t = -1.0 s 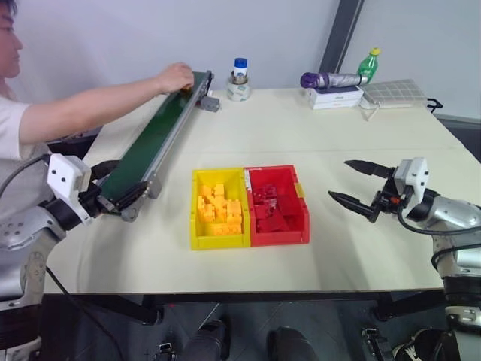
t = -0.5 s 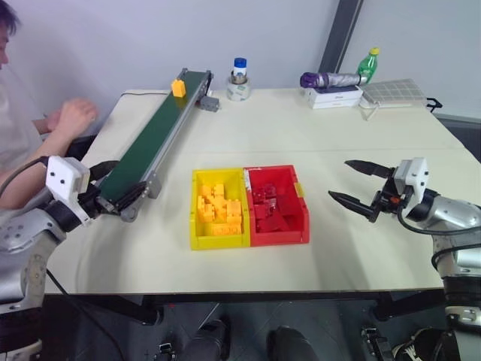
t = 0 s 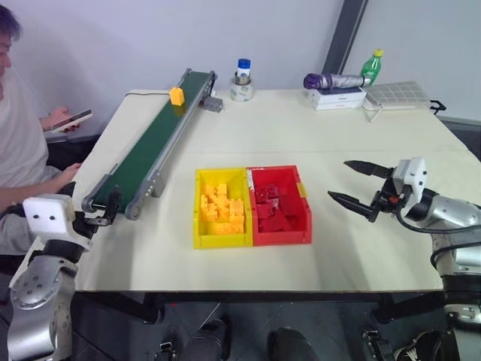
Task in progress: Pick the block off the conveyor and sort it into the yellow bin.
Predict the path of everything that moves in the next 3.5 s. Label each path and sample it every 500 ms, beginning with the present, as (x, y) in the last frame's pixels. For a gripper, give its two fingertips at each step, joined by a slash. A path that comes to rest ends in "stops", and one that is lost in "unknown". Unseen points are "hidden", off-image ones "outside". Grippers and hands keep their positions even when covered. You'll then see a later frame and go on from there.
yellow toy block: (177, 96) (169, 105) (161, 116) (154, 127) (144, 138) (134, 152) (141, 132) (211, 163)
left gripper: (75, 182)/(116, 188) (74, 177)/(116, 183) (82, 166)/(122, 170) (91, 151)/(127, 155) (110, 137)/(142, 141) (119, 138)/(144, 145) (131, 129)/(153, 132) (206, 156)/(222, 168)

